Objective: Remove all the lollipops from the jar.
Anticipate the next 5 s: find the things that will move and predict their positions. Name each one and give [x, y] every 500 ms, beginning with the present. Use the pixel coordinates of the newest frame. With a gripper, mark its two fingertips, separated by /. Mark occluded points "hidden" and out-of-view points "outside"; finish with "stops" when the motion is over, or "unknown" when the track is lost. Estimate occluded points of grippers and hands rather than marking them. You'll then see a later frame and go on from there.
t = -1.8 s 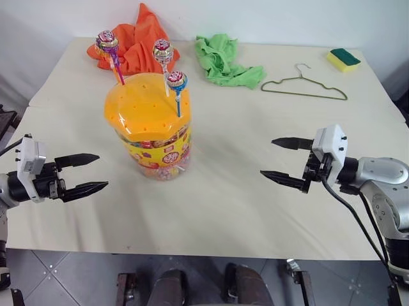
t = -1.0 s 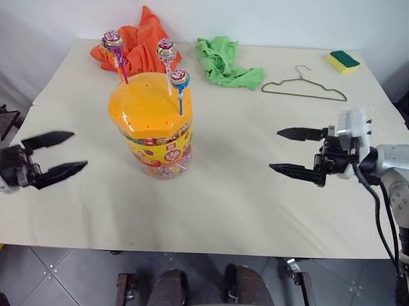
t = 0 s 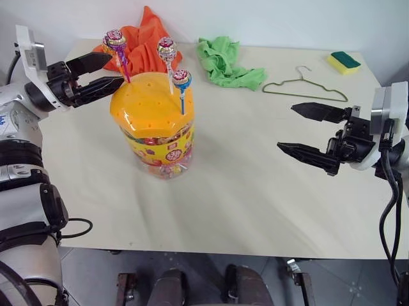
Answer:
orange lollipop: [110, 58] [110, 58] [76, 50] [50, 68] [55, 154] [56, 157] stops
purple lollipop: [118, 52] [115, 52] [113, 52] [113, 51] [119, 50] [116, 49] [118, 49] [118, 49] [118, 49] [110, 14] [75, 70]
blue lollipop: [182, 89] [180, 89] [175, 89] [172, 88] [178, 87] [176, 87] [176, 87] [176, 87] [176, 87] [171, 88] [172, 87]
white lollipop: [169, 61] [167, 62] [163, 61] stops
left gripper: [112, 56]/[125, 79] [127, 62]/[131, 68] [91, 57]/[94, 61] [62, 77]/[64, 79] [60, 159]/[61, 168] [66, 145]/[68, 149] [88, 91]/[95, 113] [112, 65]/[119, 88] [138, 58]/[141, 70] [128, 18]/[130, 22] [87, 78]/[89, 80]
right gripper: [291, 107]/[277, 144] [292, 103]/[277, 140] [292, 101]/[280, 140] [290, 103]/[283, 144] [282, 108]/[278, 148] [286, 102]/[279, 142] [293, 94]/[284, 134] [302, 91]/[291, 133] [314, 92]/[299, 135] [315, 88]/[300, 131] [311, 85]/[298, 128]

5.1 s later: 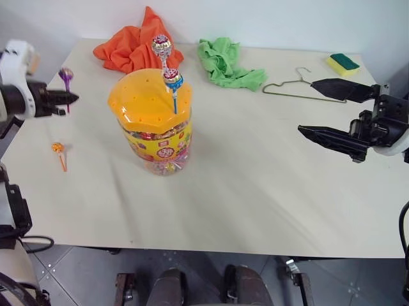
orange lollipop: [59, 156] [59, 156] [59, 156] [57, 156] [54, 158] [48, 161] [45, 163] [45, 163] [47, 162] [50, 160] [50, 160]
purple lollipop: [66, 87] [80, 135] [85, 150] [83, 151] [80, 153] [74, 156] [72, 157] [72, 157] [74, 156] stops
blue lollipop: [173, 87] [173, 87] [173, 87] [171, 87] [168, 88] [161, 89] [157, 89] [186, 34] [285, 115] [316, 162] [313, 171]
white lollipop: [164, 60] [163, 60] [163, 60] [161, 60] [158, 60] [150, 61] [146, 63] [146, 62] [148, 62] [151, 61] [152, 61]
left gripper: [78, 96]/[79, 98] [85, 142]/[87, 145] [85, 141]/[88, 145] [70, 96]/[85, 109] [63, 88]/[72, 115] [64, 96]/[69, 128] [66, 100]/[71, 135] [64, 93]/[69, 128] [58, 90]/[62, 125] [61, 88]/[63, 123] [66, 88]/[67, 123]
right gripper: [310, 85]/[298, 128] [304, 85]/[292, 128] [303, 85]/[291, 128] [277, 84]/[266, 127] [214, 79]/[202, 116] [174, 87]/[162, 123] [150, 88]/[145, 107] [170, 21]/[171, 26] [275, 109]/[274, 114] [309, 159]/[307, 162] [309, 137]/[292, 151]

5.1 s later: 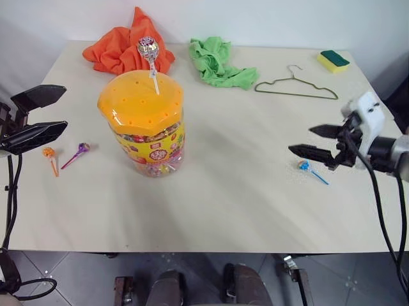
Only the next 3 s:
orange lollipop: [50, 160] [49, 161] [43, 165] [44, 164] [46, 163] [43, 166] [49, 161]
purple lollipop: [77, 154] [75, 155] [69, 159] [70, 157] [72, 157] [68, 159] [75, 156]
white lollipop: [151, 61] [149, 62] [141, 62] [144, 54] [269, 19] [337, 142] [332, 163]
left gripper: [66, 89]/[68, 123] [63, 91]/[65, 125] [54, 106]/[55, 142] [56, 105]/[58, 142] [63, 96]/[64, 130] [68, 98]/[70, 130] [72, 100]/[77, 129]
right gripper: [309, 129]/[288, 147] [207, 75]/[196, 107] [147, 64]/[139, 93] [131, 61]/[129, 66] [255, 29]/[253, 32] [332, 146]/[330, 149] [324, 160]/[321, 163]

